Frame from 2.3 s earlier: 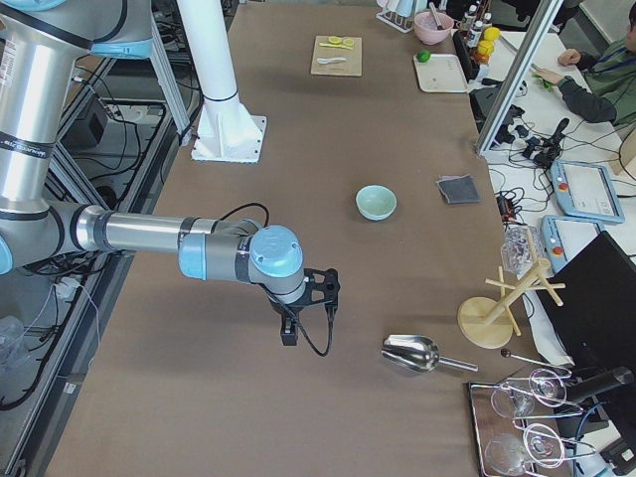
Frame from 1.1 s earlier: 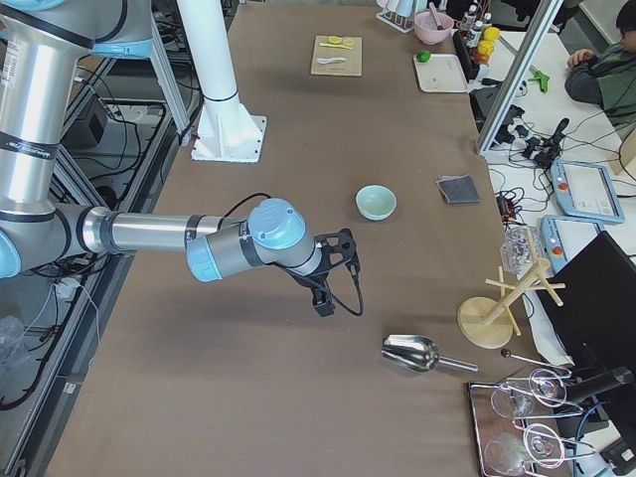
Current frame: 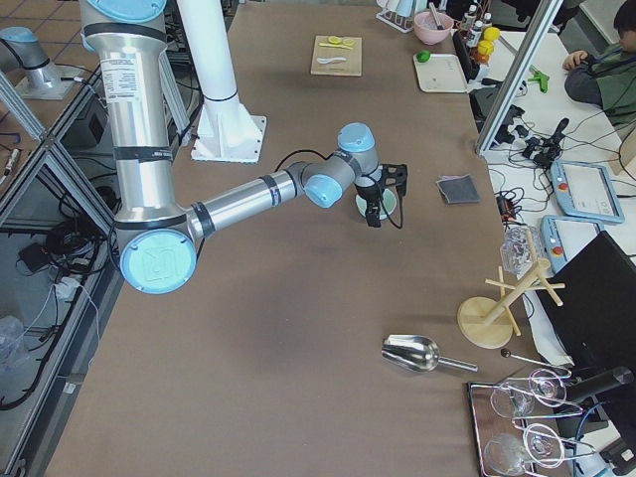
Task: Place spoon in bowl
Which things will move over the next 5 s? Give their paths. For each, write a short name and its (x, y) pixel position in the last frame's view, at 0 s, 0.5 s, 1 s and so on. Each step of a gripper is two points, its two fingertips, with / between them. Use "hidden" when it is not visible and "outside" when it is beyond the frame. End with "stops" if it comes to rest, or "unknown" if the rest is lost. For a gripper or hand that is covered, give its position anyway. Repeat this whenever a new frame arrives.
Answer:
light green bowl: (376, 202) (375, 195) (375, 189) (375, 174) (372, 143) (355, 136) (347, 133) stops
robot's left gripper: outside outside outside outside outside outside outside outside (354, 10)/(356, 14) (350, 32)/(354, 37) (347, 53)/(350, 58)
robot's right gripper: (380, 203)/(378, 228) (372, 202)/(369, 224) (367, 208)/(365, 220) (373, 189)/(372, 190) (363, 151)/(363, 152) (342, 140)/(341, 141) (353, 130)/(348, 141) (380, 123)/(376, 142) (401, 167)/(404, 191) (391, 229)/(399, 260) (379, 279)/(387, 316)

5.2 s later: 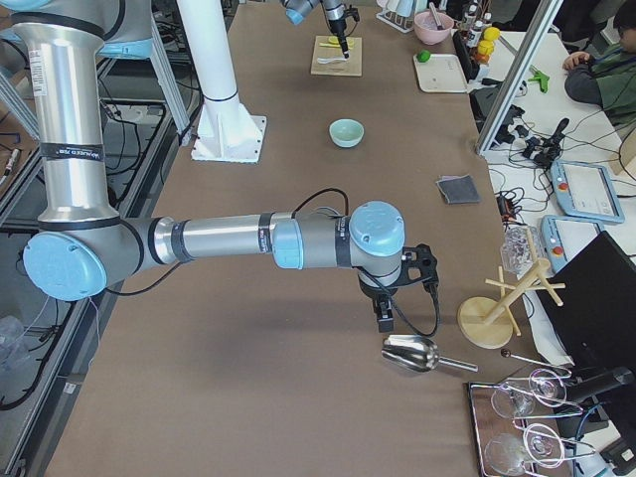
white spoon: (330, 61) (330, 61) (330, 60) (330, 59) (342, 80) (354, 101) (356, 113) (355, 122) (355, 130) stops
robot's left gripper: (345, 56)/(348, 61) (341, 59)/(343, 64) (340, 61)/(341, 64) (341, 62)/(341, 63) (355, 70)/(356, 72) (367, 98)/(369, 99) (365, 117)/(367, 118) (357, 117)/(362, 121) (346, 85)/(350, 96) (356, 34)/(354, 49) (357, 4)/(354, 17)
robot's right gripper: (377, 285)/(384, 323) (371, 291)/(377, 328) (370, 291)/(376, 329) (367, 292)/(373, 330) (363, 298)/(368, 336) (357, 309)/(361, 348) (355, 312)/(358, 351) (354, 312)/(358, 350) (342, 324)/(346, 362) (332, 349)/(339, 388) (331, 349)/(337, 387)

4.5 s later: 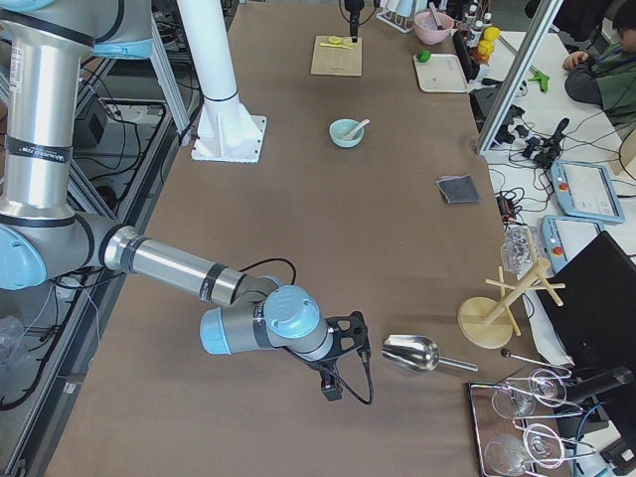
robot's left gripper: (356, 33)/(354, 48) (358, 3)/(355, 16) outside outside outside outside stops
robot's right gripper: (332, 350)/(339, 388) (332, 349)/(337, 386) (331, 315)/(333, 351) (325, 298)/(325, 334) (324, 298)/(323, 334) (323, 298)/(323, 334) (322, 299)/(322, 335) stops

